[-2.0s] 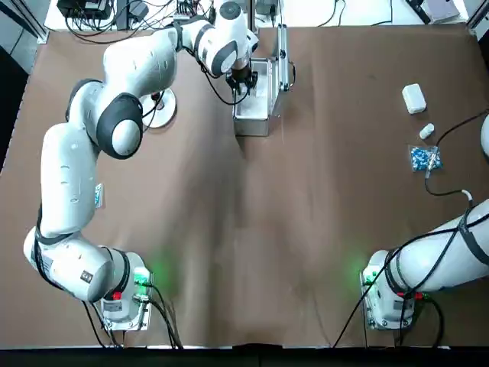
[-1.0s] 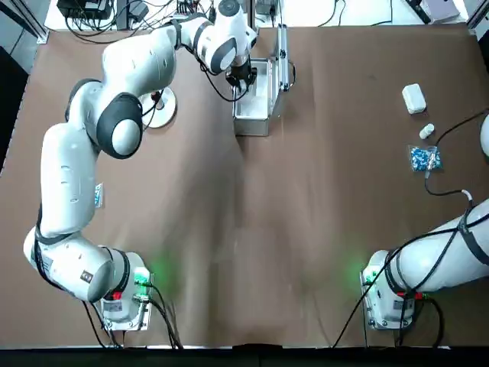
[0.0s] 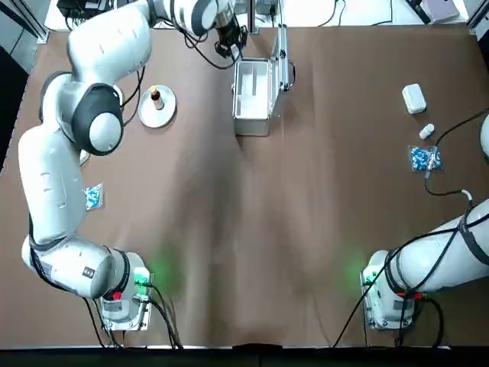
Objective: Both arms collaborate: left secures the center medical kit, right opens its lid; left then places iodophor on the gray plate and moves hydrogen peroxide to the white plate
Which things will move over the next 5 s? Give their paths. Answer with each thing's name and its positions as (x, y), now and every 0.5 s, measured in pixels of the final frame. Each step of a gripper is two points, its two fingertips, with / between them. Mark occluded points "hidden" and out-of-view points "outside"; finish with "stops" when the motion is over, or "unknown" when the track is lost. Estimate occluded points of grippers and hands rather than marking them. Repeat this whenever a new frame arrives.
white bottle with teal label: (235, 52) (221, 42) (197, 35) (167, 31) (140, 32) (124, 45) (112, 63) (100, 77) (96, 88) (97, 94) (99, 99)
left gripper: (231, 53)/(240, 49) (215, 42)/(224, 37) (190, 34)/(199, 29) (160, 30)/(169, 24) (134, 29)/(142, 23) (118, 41)/(124, 34) (106, 58)/(109, 50) (95, 73)/(95, 65) (92, 86)/(92, 78) (95, 92)/(94, 84) (97, 97)/(96, 89)

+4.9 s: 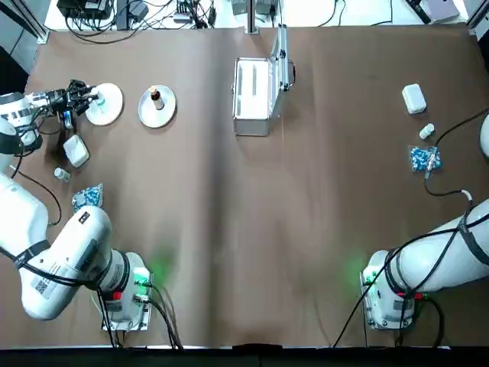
left gripper: (97, 96)/(96, 89) (98, 98)/(97, 88) (88, 95)/(87, 74) (96, 79)/(103, 54) (118, 71)/(135, 53) (131, 56)/(151, 43) (128, 51)/(150, 38) (123, 41)/(147, 29) (106, 18)/(131, 8) outside outside

